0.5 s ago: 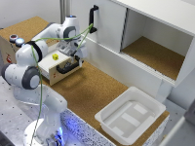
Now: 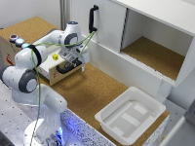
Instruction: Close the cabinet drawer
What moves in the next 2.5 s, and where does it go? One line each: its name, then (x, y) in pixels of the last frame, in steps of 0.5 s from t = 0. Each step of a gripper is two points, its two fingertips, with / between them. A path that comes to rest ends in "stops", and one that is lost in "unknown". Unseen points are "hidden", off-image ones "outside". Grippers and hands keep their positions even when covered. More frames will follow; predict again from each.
gripper: (83, 65)/(76, 61) (84, 65)/(76, 61) (86, 67)/(79, 61) (83, 70)/(75, 64) (83, 69)/(75, 64) (81, 68)/(75, 65)

